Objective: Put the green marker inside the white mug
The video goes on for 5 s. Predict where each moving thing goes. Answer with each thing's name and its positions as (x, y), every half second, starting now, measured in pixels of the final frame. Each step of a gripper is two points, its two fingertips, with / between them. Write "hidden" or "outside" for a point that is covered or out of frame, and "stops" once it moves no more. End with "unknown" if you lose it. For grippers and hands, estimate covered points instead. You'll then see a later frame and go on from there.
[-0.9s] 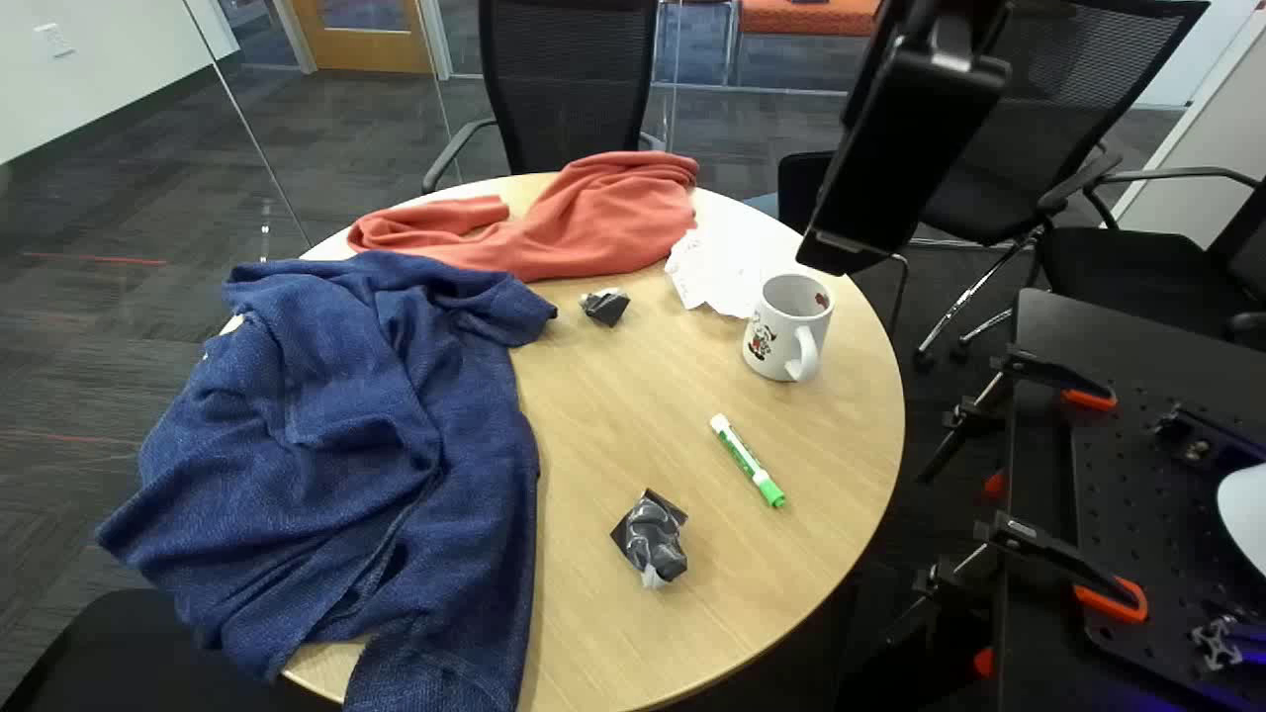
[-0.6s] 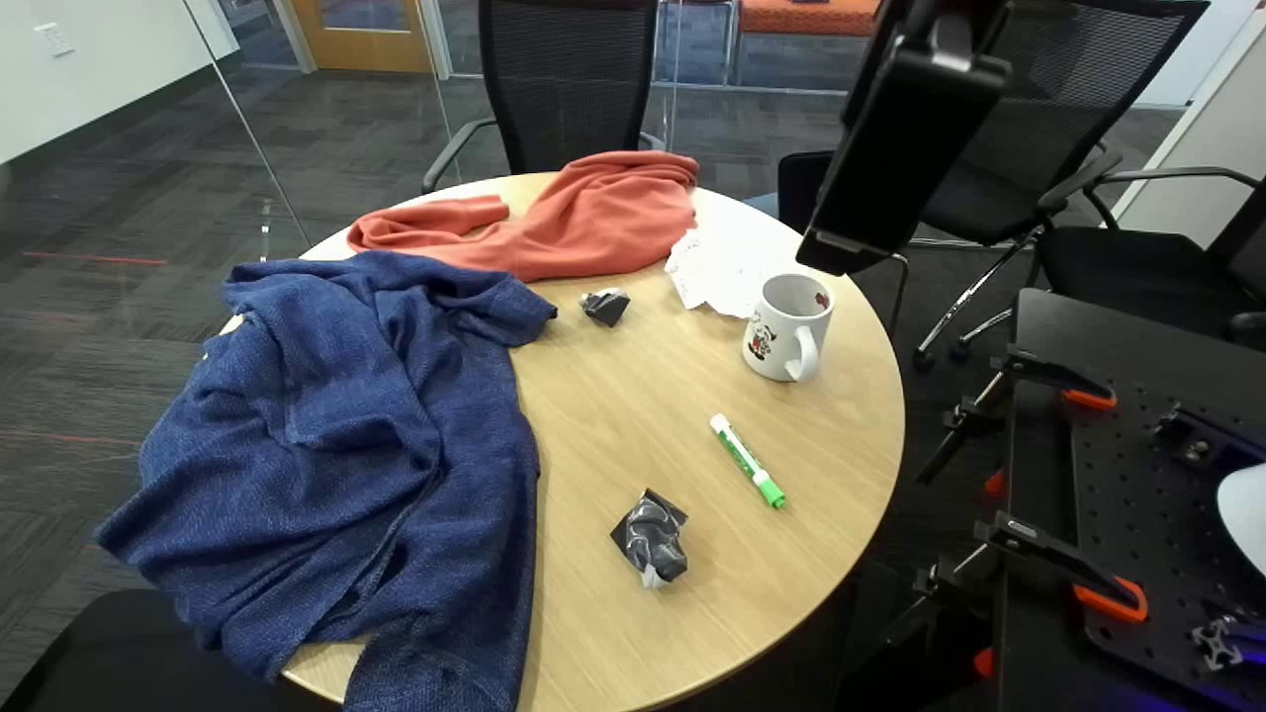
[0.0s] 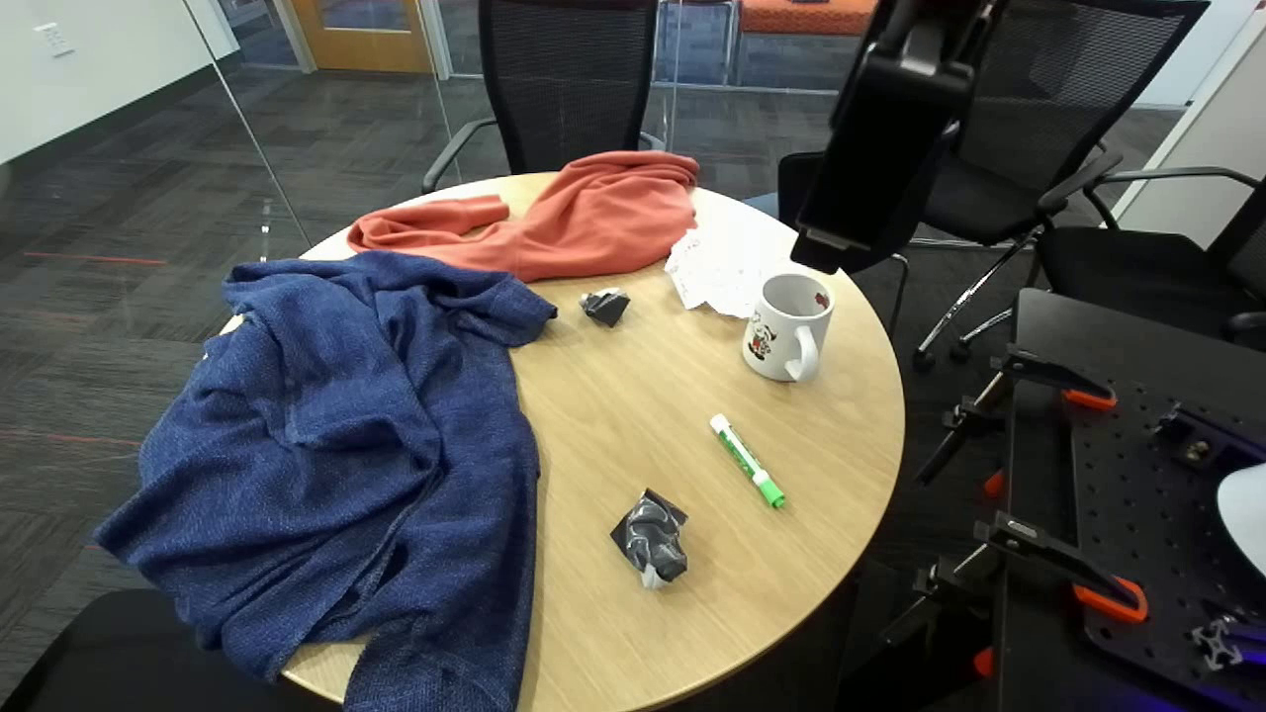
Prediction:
green marker: (748, 461) (748, 461) (748, 461) (748, 461) (748, 461) (748, 461) (748, 461) (748, 461) (748, 461) (741, 463) (729, 427)
gripper: (852, 141)/(810, 258) (825, 251)/(762, 341) (805, 338)/(737, 407) (816, 386)/(747, 444) (821, 408)/(753, 464) (817, 405)/(748, 454) (780, 412)/(713, 450) (766, 421)/(701, 454) (756, 429)/(702, 458) (730, 443)/(712, 453) (719, 413)/(705, 419)

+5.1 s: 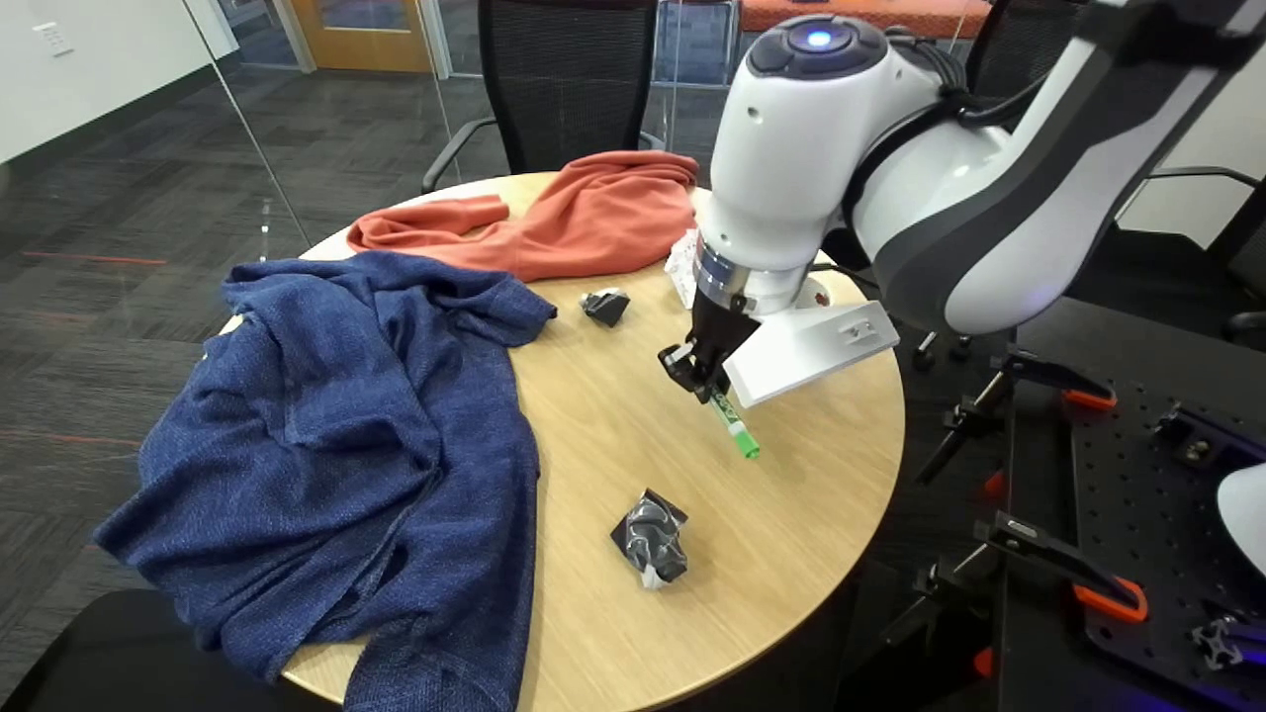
green marker: (726, 411) (731, 304) (773, 233) (799, 213) (814, 199) hidden hidden hidden hidden (795, 289) hidden
gripper: (715, 390)/(701, 396) (722, 274)/(705, 278) (765, 197)/(746, 201) (801, 170)/(781, 174) (830, 142)/(809, 145) (842, 138)/(821, 139) (839, 173)/(820, 172) (822, 206)/(804, 204) (817, 227)/(800, 226) (812, 247)/(795, 246) (829, 247)/(773, 244)

